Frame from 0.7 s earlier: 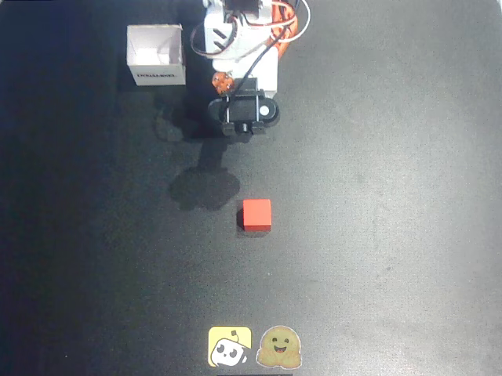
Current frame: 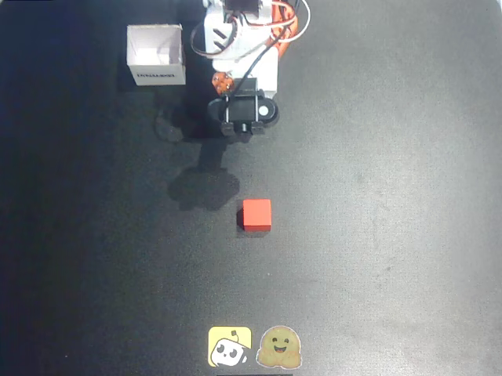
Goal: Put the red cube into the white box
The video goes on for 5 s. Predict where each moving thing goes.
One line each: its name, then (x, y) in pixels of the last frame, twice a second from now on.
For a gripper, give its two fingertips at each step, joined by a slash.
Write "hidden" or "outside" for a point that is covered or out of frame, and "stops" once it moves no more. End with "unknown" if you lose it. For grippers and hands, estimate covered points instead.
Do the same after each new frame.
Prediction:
red cube: (256, 215) (256, 215) (256, 215) hidden hidden (256, 215) (256, 215) (219, 178) (176, 104) (145, 20) (164, 52)
gripper: (251, 121)/(249, 121) (259, 125)/(238, 126) (276, 153)/(248, 155) (286, 188)/(254, 190) (273, 213)/(238, 213) (279, 220)/(245, 221) (278, 223)/(262, 223) (239, 202)/(223, 200) (177, 85)/(166, 73) (150, 35)/(144, 21) (142, 38)/(131, 18)

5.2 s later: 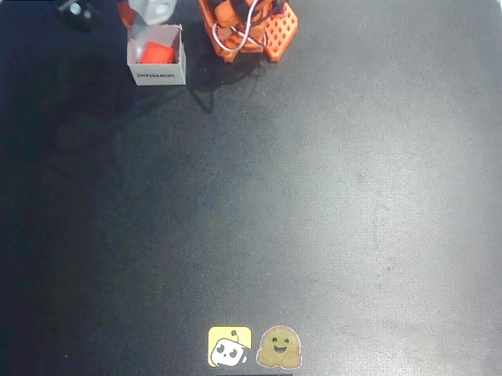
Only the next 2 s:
gripper: (144, 41)/(141, 37) (223, 137)/(223, 137) (248, 107)/(247, 107) (252, 114)/(252, 114) (253, 121)/(253, 121)

